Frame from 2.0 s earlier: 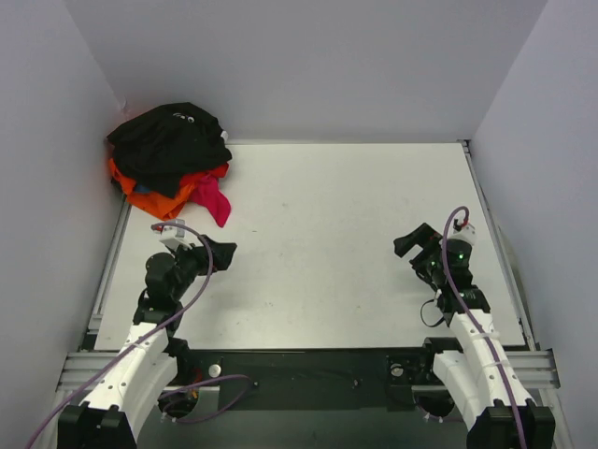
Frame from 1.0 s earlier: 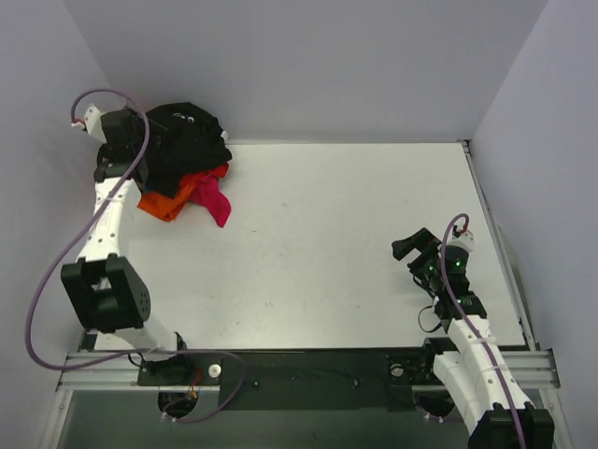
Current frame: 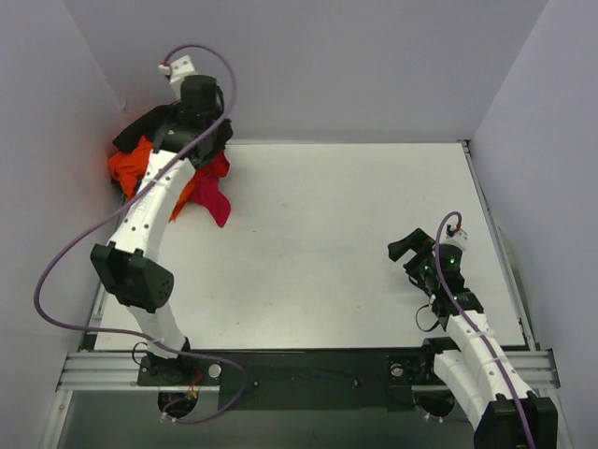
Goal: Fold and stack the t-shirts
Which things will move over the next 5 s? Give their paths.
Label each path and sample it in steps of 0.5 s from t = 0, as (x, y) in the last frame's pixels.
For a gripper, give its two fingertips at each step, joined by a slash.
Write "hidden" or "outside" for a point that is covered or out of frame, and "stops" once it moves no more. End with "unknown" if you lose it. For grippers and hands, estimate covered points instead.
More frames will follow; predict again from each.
black t-shirt with floral print: (181, 135) (260, 174) (291, 217) (290, 223) (290, 224) (290, 224) (292, 223) (299, 219) (318, 147) (379, 146) (304, 223)
robot's left gripper: (214, 117)/(214, 117) (261, 80)/(261, 80) (208, 221)/(231, 209) (237, 220)/(259, 215) (271, 211)/(291, 209) (315, 216)/(332, 215) (331, 211)/(331, 211) (322, 184)/(322, 184) (298, 70)/(298, 70) (293, 64)/(293, 64) (251, 161)/(251, 161)
robot's right gripper: (390, 245)/(414, 262) (395, 237)/(421, 256) (375, 241)/(405, 253) (385, 248)/(405, 258) (385, 253)/(388, 254) (390, 250)/(398, 253) (368, 249)/(392, 257) (393, 245)/(395, 246) (441, 139)/(444, 141) (528, 104)/(532, 106) (365, 139)/(389, 148)

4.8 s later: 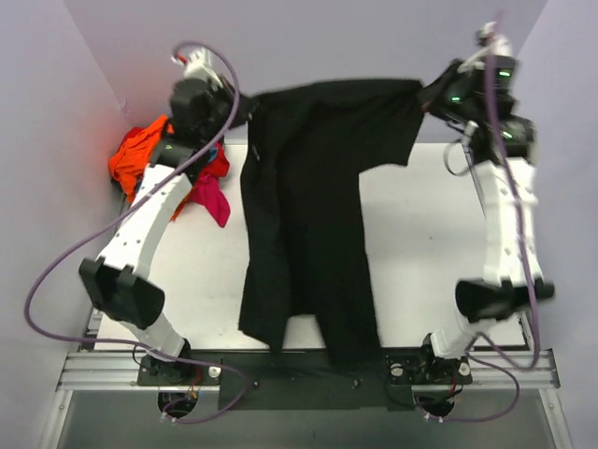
black t-shirt with floral print: (315, 206) (282, 258) (281, 258) (281, 258) (282, 251) (307, 240) (314, 237) (315, 231) (304, 213) (299, 206) (299, 206)
robot's left gripper: (255, 101)/(255, 101) (236, 149)/(251, 141) (232, 236)/(249, 231) (226, 263)/(242, 258) (232, 273)/(245, 268) (238, 288)/(253, 282) (278, 275)/(298, 270) (290, 263)/(290, 263) (223, 233)/(230, 228) (229, 258)/(246, 249) (244, 298)/(260, 289)
robot's right gripper: (416, 94)/(420, 95) (352, 227)/(378, 231) (310, 317)/(331, 311) (306, 346)/(321, 343) (328, 306)/(331, 306) (387, 219)/(390, 220) (383, 221)/(386, 222) (390, 218)/(393, 219) (400, 143)/(420, 155) (372, 229)/(389, 235) (379, 229)/(395, 236)

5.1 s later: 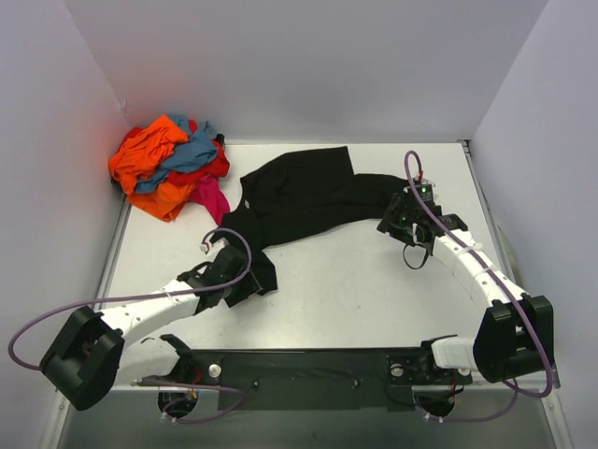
black t-shirt with floral print: (299, 206) (300, 203) (299, 198) (292, 185) (285, 178) (295, 187) (300, 192) (323, 202) stops
robot's left gripper: (247, 295)/(260, 287) (260, 266)/(260, 266) (206, 188)/(206, 188) (205, 121)/(205, 121) (200, 107)/(200, 107) (182, 98)/(182, 98) (210, 151)/(210, 151) (224, 186)/(236, 176) (218, 232)/(233, 221) (233, 227)/(233, 227) (217, 211)/(217, 211)
robot's right gripper: (380, 227)/(395, 234) (382, 229)/(397, 237) (373, 232)/(387, 242) (331, 227)/(348, 234) (327, 211)/(346, 222) (349, 205)/(351, 206) (366, 205)/(368, 206) (364, 202)/(384, 211) (368, 248)/(391, 255) (370, 249)/(394, 256) (387, 262)/(390, 263)

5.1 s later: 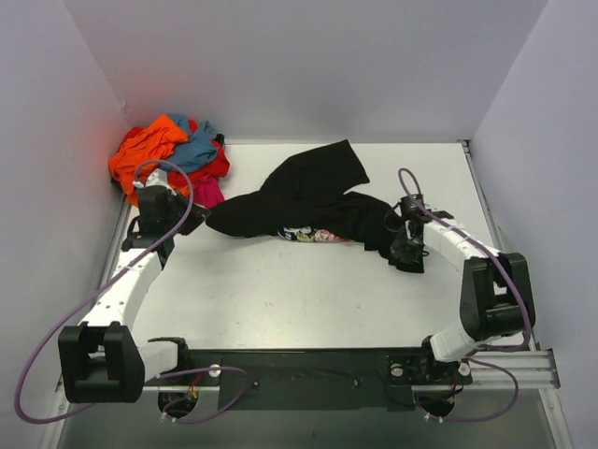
black t-shirt with floral print: (321, 203) (322, 206) (319, 204) (316, 203) (312, 205) (320, 214) (328, 223) (328, 224) (329, 224) (326, 213) (320, 188)
robot's left gripper: (209, 211)/(209, 211) (207, 215)/(207, 215) (208, 215)/(208, 215) (204, 203)/(204, 203) (185, 174)/(185, 174) (197, 213)/(197, 213) (202, 198)/(202, 198) (208, 193)/(208, 193) (208, 194)/(208, 194) (205, 196)/(205, 196) (196, 141)/(196, 141)
robot's right gripper: (398, 258)/(400, 259) (425, 198)/(446, 213) (365, 245)/(386, 250) (385, 244)/(387, 245) (415, 232)/(418, 233) (401, 268)/(405, 271) (396, 260)/(412, 270) (412, 287)/(422, 294) (406, 293)/(415, 300) (404, 287)/(406, 289) (423, 177)/(425, 179)

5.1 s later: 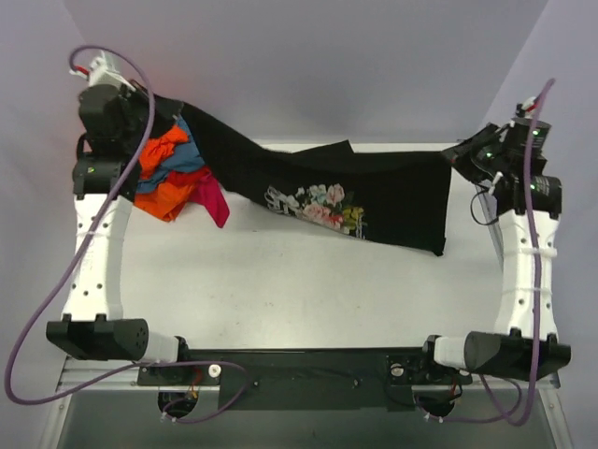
black t-shirt with floral print: (319, 181) (240, 150) (309, 247) (312, 107) (332, 157) (335, 194) (331, 210) (329, 219) (331, 214) stops
robot's left gripper: (179, 103)/(179, 103) (51, 15)/(51, 15) (212, 70)/(212, 70) outside (246, 160)/(246, 160) (238, 244)/(238, 244) (244, 219)/(244, 219) (246, 195)/(246, 195) (244, 179)/(244, 179) (248, 183)/(248, 183) (246, 187)/(265, 177)
robot's right gripper: (442, 152)/(445, 154) (520, 125)/(523, 127) (442, 128)/(444, 130) (508, 61)/(507, 64) (455, 188)/(455, 191) (449, 270)/(450, 274) (444, 265)/(446, 268) (450, 252)/(451, 255) (450, 245)/(451, 247) (447, 241)/(451, 250) (444, 250)/(451, 266)

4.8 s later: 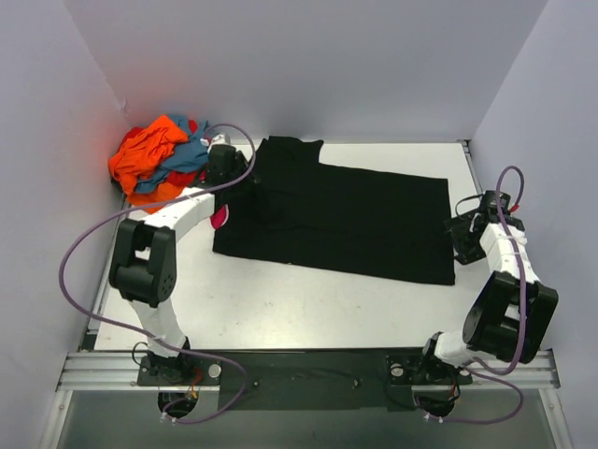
black t-shirt with floral print: (331, 214) (331, 214) (331, 214) (331, 214) (331, 214) (331, 214) (332, 214) (333, 215) (333, 215) (339, 213) (350, 208)
robot's left gripper: (248, 183)/(258, 178) (239, 198)/(258, 189) (229, 241)/(241, 232) (229, 244)/(241, 235) (229, 247)/(240, 238) (229, 247)/(241, 238) (229, 251)/(240, 242) (220, 254)/(229, 245) (221, 250)/(222, 249) (218, 232)/(218, 232) (217, 231)/(217, 231)
robot's right gripper: (444, 234)/(455, 256) (443, 278)/(448, 291) (443, 278)/(447, 289) (447, 284)/(449, 291) (449, 283)/(451, 290) (447, 281)/(448, 287) (451, 281)/(452, 283) (449, 284)/(450, 286) (448, 283)/(449, 286) (452, 275)/(453, 277) (461, 275)/(461, 278)

